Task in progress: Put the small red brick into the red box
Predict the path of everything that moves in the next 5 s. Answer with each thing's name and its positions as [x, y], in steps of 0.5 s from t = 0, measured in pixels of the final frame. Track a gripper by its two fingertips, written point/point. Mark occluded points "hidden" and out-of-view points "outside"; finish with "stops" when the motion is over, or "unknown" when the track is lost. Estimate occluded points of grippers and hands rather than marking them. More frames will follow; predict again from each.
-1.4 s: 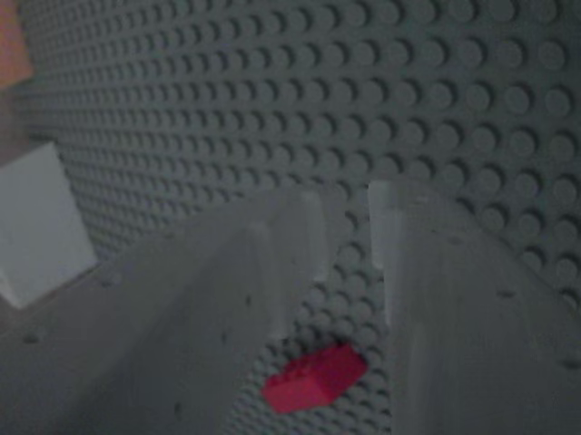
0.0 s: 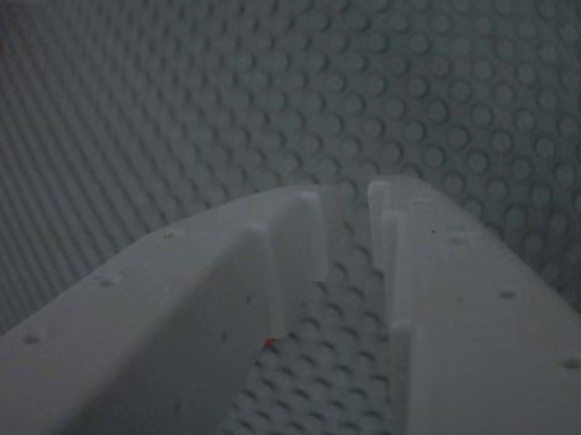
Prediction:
small red brick: [238, 330] [256, 211] [258, 154] [249, 138] [240, 123] [259, 155] [285, 192] [305, 201] [321, 208] stops
gripper: [341, 199]/[372, 195] [292, 197]/[372, 195] [251, 196]/[372, 195] [214, 197]/[372, 195] [178, 197]/[372, 195] [172, 198]/[372, 195] [184, 197]/[372, 195] [241, 196]/[372, 195] [286, 196]/[372, 195] stops

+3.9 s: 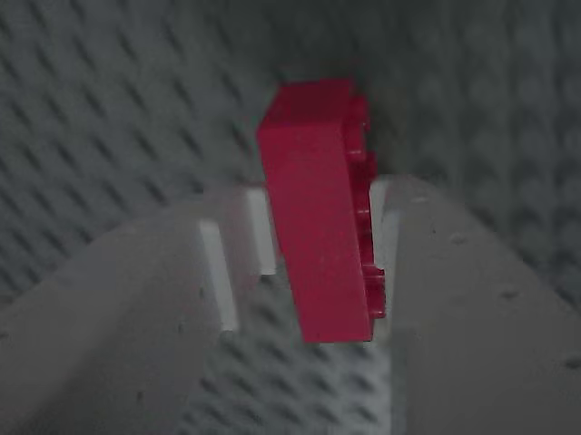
gripper: [286, 196]/[372, 195] [286, 196]/[372, 195] [286, 196]/[372, 195] [285, 196]/[372, 195] [280, 196]/[372, 195] [275, 196]/[372, 195] [292, 197]/[372, 195] [341, 199]/[372, 195] stops

